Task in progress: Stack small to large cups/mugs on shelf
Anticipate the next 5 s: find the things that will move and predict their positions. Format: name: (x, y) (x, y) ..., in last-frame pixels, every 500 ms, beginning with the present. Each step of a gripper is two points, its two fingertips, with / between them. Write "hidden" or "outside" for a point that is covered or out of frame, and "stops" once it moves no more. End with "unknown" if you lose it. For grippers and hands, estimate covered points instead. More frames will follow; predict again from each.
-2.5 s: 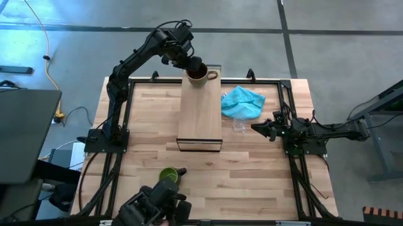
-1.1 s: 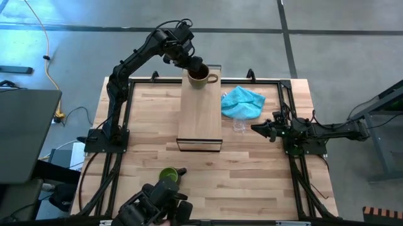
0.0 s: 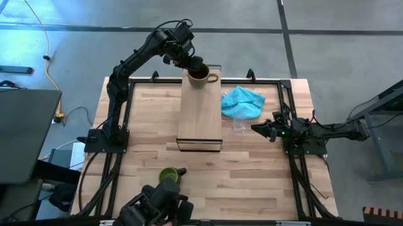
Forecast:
robot's left gripper: (190, 69)/(192, 69) (189, 67)/(190, 68) (190, 67)/(192, 68) (188, 68)/(193, 69) (187, 69)/(194, 70) (186, 69)/(194, 71) (187, 69)/(195, 71) (188, 66)/(196, 68) (186, 59)/(194, 62) (184, 54)/(191, 57) (179, 47)/(186, 52)

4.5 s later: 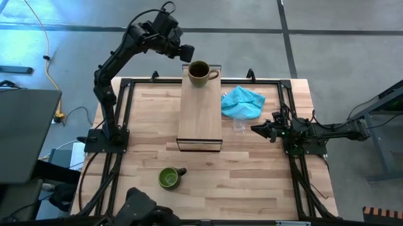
robot's left gripper: (184, 54)/(191, 57) (179, 47)/(186, 52) (177, 40)/(182, 47) (173, 40)/(176, 49) (179, 58)/(181, 70) (181, 81)/(182, 95) (187, 110)/(188, 125) (180, 135)/(181, 148) (163, 145)/(166, 157) (159, 156)/(163, 167) (160, 161)/(162, 172)

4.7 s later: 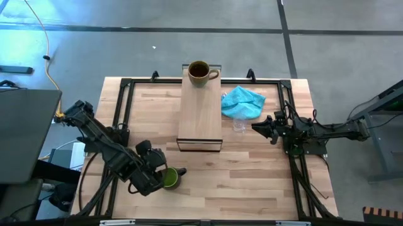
robot's left gripper: (160, 159)/(164, 170) (162, 162)/(163, 173) (168, 161)/(169, 172) (168, 163)/(168, 172) (168, 165)/(168, 172) (169, 166)/(168, 173) (169, 165)/(169, 172) (166, 167)/(167, 172) stops

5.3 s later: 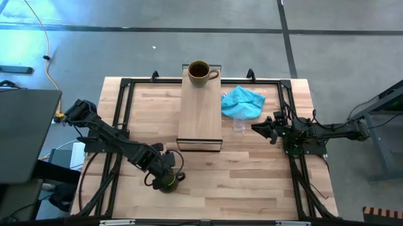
dark mug with green interior: (169, 182) (168, 183) (168, 180) (167, 176) (166, 173) (169, 166) (175, 151) (180, 135) (183, 121) (184, 114) (186, 107)
robot's left gripper: (166, 169)/(166, 169) (166, 169)/(166, 169) (166, 168)/(166, 168) (162, 162)/(162, 162) (162, 159)/(162, 159) (164, 154)/(164, 154) (171, 137)/(171, 137) (175, 121)/(175, 121) (178, 108)/(178, 108) (181, 100)/(181, 101) (182, 95)/(182, 95)

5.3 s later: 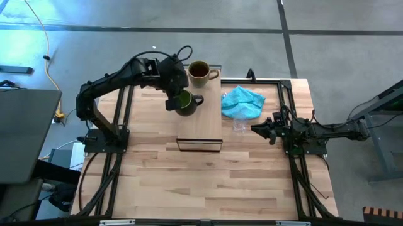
dark mug with green interior: (187, 103) (191, 102) (196, 96) (196, 96) (198, 99) (199, 100) (200, 101) stops
robot's left gripper: (183, 91)/(183, 91) (188, 90)/(188, 90) (194, 83)/(194, 83) (196, 84)/(196, 84) (197, 87)/(197, 87) (198, 88)/(198, 88) (198, 89)/(198, 89) (200, 93)/(200, 93) stops

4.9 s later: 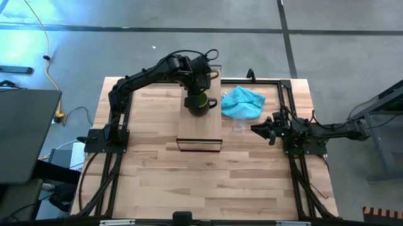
robot's left gripper: (199, 91)/(199, 92) (199, 91)/(199, 93) (199, 90)/(199, 94) (200, 89)/(199, 95) (200, 89)/(199, 95) (201, 85)/(201, 91) (194, 77)/(194, 83) (184, 55)/(186, 63) (165, 47)/(168, 55) (162, 52)/(164, 60) (168, 67)/(170, 75)
robot's right gripper: (251, 129)/(251, 127) (251, 129)/(251, 127) (251, 129)/(251, 127) (251, 129)/(251, 127) (251, 129)/(251, 127) (251, 129)/(251, 127) (251, 129)/(251, 127) (251, 129)/(251, 127) (251, 128)/(251, 127) (254, 121)/(253, 118) (257, 118)/(256, 115)

